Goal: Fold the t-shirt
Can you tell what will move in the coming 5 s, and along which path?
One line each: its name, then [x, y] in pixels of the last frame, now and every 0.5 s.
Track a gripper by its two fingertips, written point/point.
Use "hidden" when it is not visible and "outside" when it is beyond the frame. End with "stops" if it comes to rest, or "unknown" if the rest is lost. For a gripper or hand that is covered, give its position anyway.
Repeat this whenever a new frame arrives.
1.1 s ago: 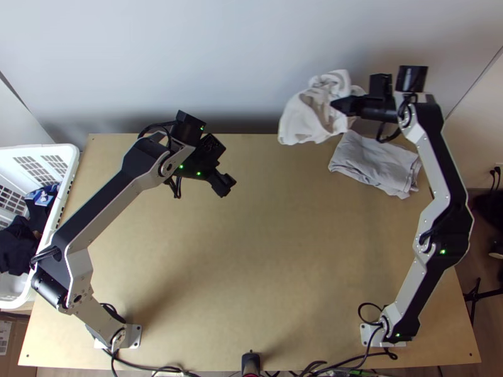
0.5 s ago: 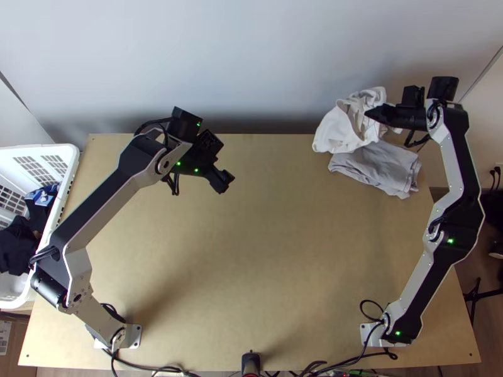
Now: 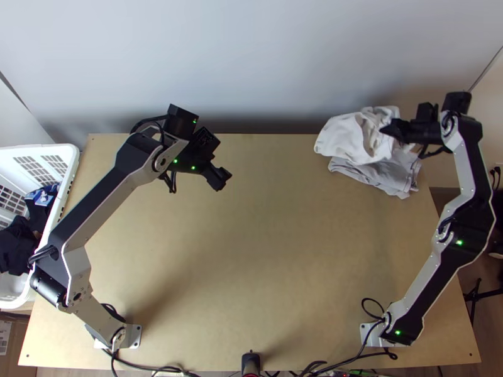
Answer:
white t-shirt: [359, 136] [372, 150] [382, 154] [381, 154] [382, 154] [385, 153] stops
robot's left gripper: [213, 158]/[231, 179] [213, 158]/[232, 178] [212, 158]/[230, 178] [209, 158]/[228, 178] [209, 158]/[227, 179] [206, 157]/[225, 177] [203, 158]/[221, 178] [204, 155]/[223, 175] [201, 157]/[220, 177] [197, 161]/[216, 180] [191, 150]/[212, 169]
robot's right gripper: [378, 129]/[381, 131] [401, 159]/[404, 161] [406, 174]/[419, 183] [420, 156]/[442, 168] [386, 131]/[404, 140] [372, 147]/[385, 159] [383, 163]/[397, 173] [391, 132]/[411, 140] [380, 133]/[402, 136] [370, 158]/[391, 159] [390, 114]/[417, 115]

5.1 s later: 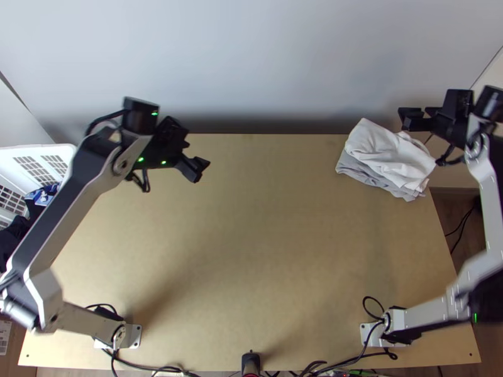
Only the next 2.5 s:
robot's left gripper: [188, 147]/[210, 166] [151, 170]/[179, 189] [103, 209]/[136, 221] [97, 215]/[132, 224] [127, 228]/[154, 242] [136, 235]/[161, 251]
robot's right gripper: [392, 108]/[421, 107] [368, 163]/[400, 152] [371, 214]/[408, 203] [368, 224]/[405, 214] [348, 241]/[379, 227] [345, 244]/[375, 229]

